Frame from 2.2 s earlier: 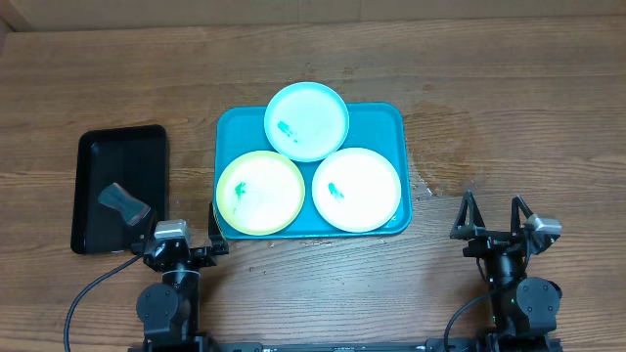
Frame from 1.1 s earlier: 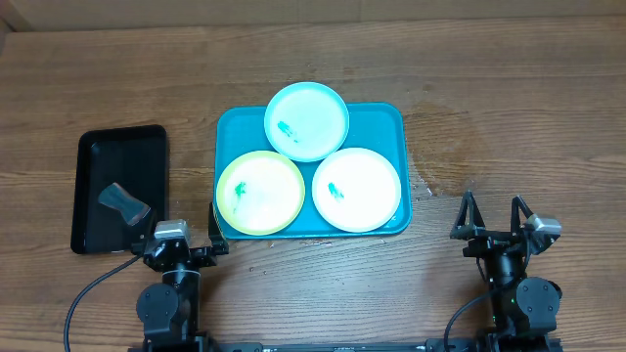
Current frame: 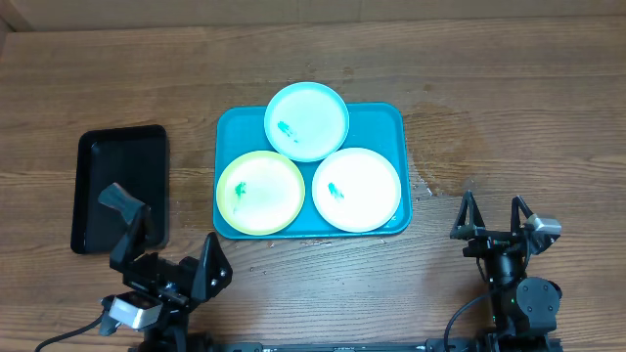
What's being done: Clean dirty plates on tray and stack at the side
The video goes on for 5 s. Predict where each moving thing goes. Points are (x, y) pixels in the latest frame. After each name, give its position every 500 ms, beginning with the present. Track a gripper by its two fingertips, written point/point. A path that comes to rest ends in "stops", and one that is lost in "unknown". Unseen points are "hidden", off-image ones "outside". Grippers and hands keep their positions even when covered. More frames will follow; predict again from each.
dark green and pink sponge: (124, 203) (124, 203) hidden (124, 203) (125, 203) (126, 203) (129, 203) (130, 202) (134, 203) (138, 205) (131, 194)
robot's left gripper: (147, 204)/(209, 229) (100, 147)/(169, 145) (97, 122)/(154, 104) (87, 206)/(122, 168) (128, 229)/(159, 195) (135, 217)/(143, 208) (103, 212)/(135, 180) (108, 206)/(133, 180) (122, 193)/(122, 192) (134, 220)/(156, 197) (142, 207)/(142, 207)

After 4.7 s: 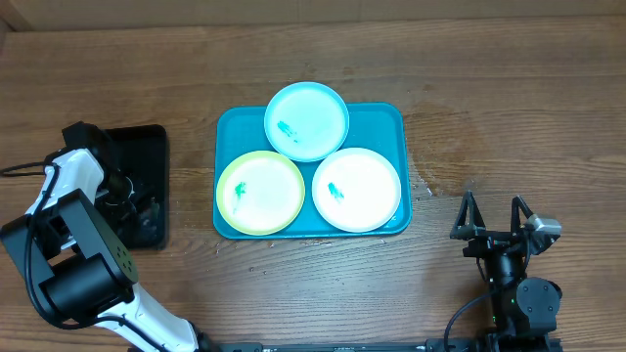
dark green and pink sponge: (140, 205) (124, 187) (128, 162) (236, 173) (263, 184) stops
robot's left gripper: (146, 209)/(147, 208) (127, 184)/(127, 184) (138, 184)/(138, 184) (251, 187)/(251, 187) (261, 198)/(273, 196) (189, 140)/(233, 122) (175, 141)/(220, 123) (175, 143)/(220, 125) (175, 143)/(220, 125) (175, 144)/(220, 125) (213, 152)/(238, 144)
robot's right gripper: (468, 193)/(515, 198) (468, 193)/(515, 198) (468, 193)/(515, 198) (468, 193)/(515, 198) (468, 193)/(515, 198) (468, 193)/(515, 197) (507, 193)/(565, 172) (397, 108)/(433, 99) (284, 163)/(309, 158) (287, 179)/(309, 173) (293, 180)/(303, 177)

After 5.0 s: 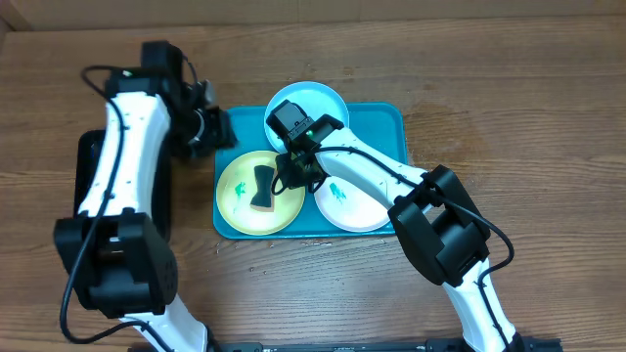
dark green and pink sponge: (264, 188) (264, 188) (264, 188) (262, 187) (235, 191) (249, 183) (234, 190) (206, 176) (139, 174) (98, 182) (96, 183)
yellow plate: (260, 193) (260, 193) (260, 193) (258, 193) (249, 192) (249, 190) (249, 191) (250, 191) (248, 153) (240, 135) (258, 135)
white plate: (356, 190) (356, 190) (356, 190) (356, 190) (350, 195) (350, 195) (350, 195) (346, 195) stops
teal tray: (312, 170) (312, 170) (312, 170) (312, 170) (302, 172) (302, 172) (302, 172) (298, 173) stops
robot's left gripper: (213, 152)/(238, 144) (252, 178)/(273, 173) (254, 187)/(273, 182) (257, 192)/(260, 191) (229, 193)/(229, 193) (239, 178)/(239, 178) (238, 195)/(239, 195) (200, 187)/(200, 187) (128, 153)/(128, 153) (86, 178)/(86, 178) (87, 178)/(87, 177)
robot's right gripper: (293, 180)/(303, 177) (293, 180)/(303, 177) (293, 180)/(303, 177) (294, 180)/(303, 178) (293, 182)/(302, 180) (293, 182)/(302, 180) (293, 182)/(301, 180) (292, 182)/(292, 182) (295, 135)/(295, 135) (260, 116)/(260, 116) (273, 135)/(273, 135)

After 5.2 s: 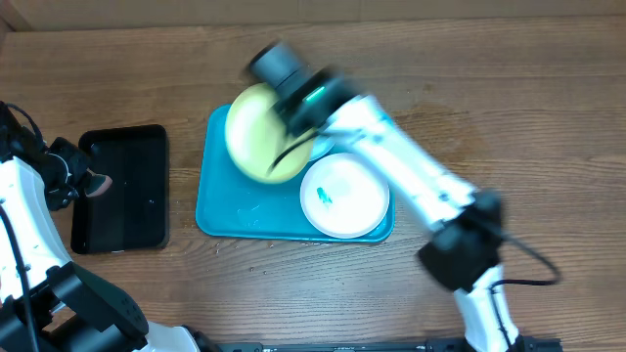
dark green and pink sponge: (96, 183) (97, 182) (98, 182) (118, 166) (127, 160) (127, 159) (141, 159) (159, 157) (236, 144) (259, 161) (258, 151)
yellow plate: (270, 133) (407, 131) (448, 139) stops
light blue plate: (298, 122) (298, 122) (298, 122) (298, 122) (298, 122) (269, 147) (258, 156) (255, 157) stops
robot's left gripper: (87, 178)/(88, 177) (88, 177)/(89, 176) (89, 176)/(89, 175) (112, 160)/(112, 159) (122, 154)/(122, 154) (122, 154)/(122, 154) (122, 154)/(122, 154) (150, 157)/(150, 157) (235, 146)/(235, 146) (255, 161)/(256, 161) (224, 151)/(224, 151)
robot's right gripper: (310, 107)/(310, 107) (478, 121)/(478, 121) (484, 144)/(510, 153) (355, 98)/(393, 97) (318, 114)/(346, 105) (312, 128)/(314, 127) (290, 133)/(304, 125) (294, 140)/(294, 140) (301, 152)/(302, 152) stops

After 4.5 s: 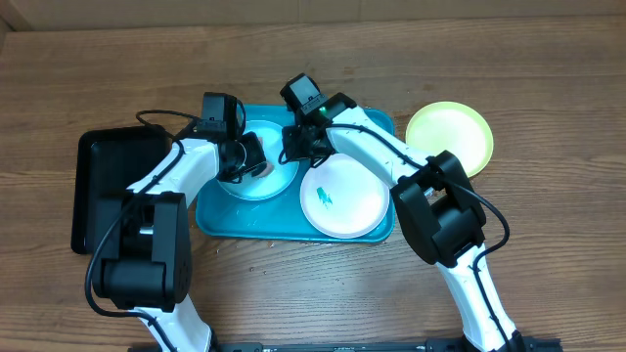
dark green and pink sponge: (260, 162) (258, 150) (252, 148) (209, 159) (146, 169) (99, 179) (116, 186) (133, 193) (130, 183) (122, 158) (127, 145)
light blue plate: (256, 160) (254, 161) (253, 161) (249, 144) (243, 115) (244, 92) (278, 94) (312, 96) (450, 105) (450, 129) (450, 138)
robot's left gripper: (253, 161)/(254, 161) (227, 151)/(227, 150) (255, 149)/(256, 149) (215, 164)/(215, 164) (148, 133)/(148, 133) (89, 176)/(90, 176) (128, 192)/(128, 192) (129, 191)/(129, 191) (128, 190)/(129, 190) (134, 185)/(134, 185) (126, 145)/(126, 145)
robot's right gripper: (299, 153)/(300, 153) (298, 154)/(298, 154) (298, 154)/(298, 154) (297, 154)/(297, 154) (306, 110)/(306, 110) (262, 79)/(262, 79) (263, 78)/(263, 78) (359, 80)/(359, 80) (520, 137)/(521, 138) (419, 141)/(449, 145) (364, 189)/(393, 179)

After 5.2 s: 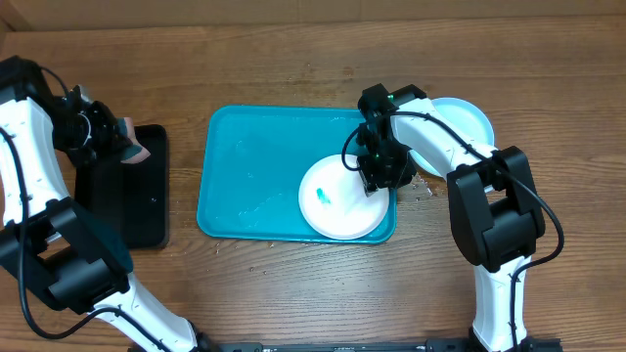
dark green and pink sponge: (132, 142) (193, 132) (235, 139) (278, 146) (303, 149) (303, 148) (311, 154) (283, 157) (289, 150) (280, 158) (241, 139)
white plate: (343, 197) (326, 194) (318, 182) (311, 170) (306, 164) (305, 167) (304, 169) (303, 169) (305, 168) (303, 167) (308, 157)
robot's left gripper: (131, 143)/(131, 143) (191, 133)/(191, 133) (241, 133)/(241, 133) (284, 135)/(284, 135) (309, 165)/(309, 165) (262, 165)/(263, 165) (313, 155)/(313, 155) (272, 151)/(272, 151) (245, 130)/(245, 130) (288, 168)/(289, 168) (246, 135)/(246, 135)
robot's right gripper: (370, 195)/(388, 190) (352, 180)/(371, 178) (360, 186)/(368, 185) (348, 165)/(349, 165) (347, 164)/(348, 164) (345, 170)/(346, 170) (347, 170)/(347, 170) (347, 170)/(347, 170) (348, 170)/(348, 170) stops

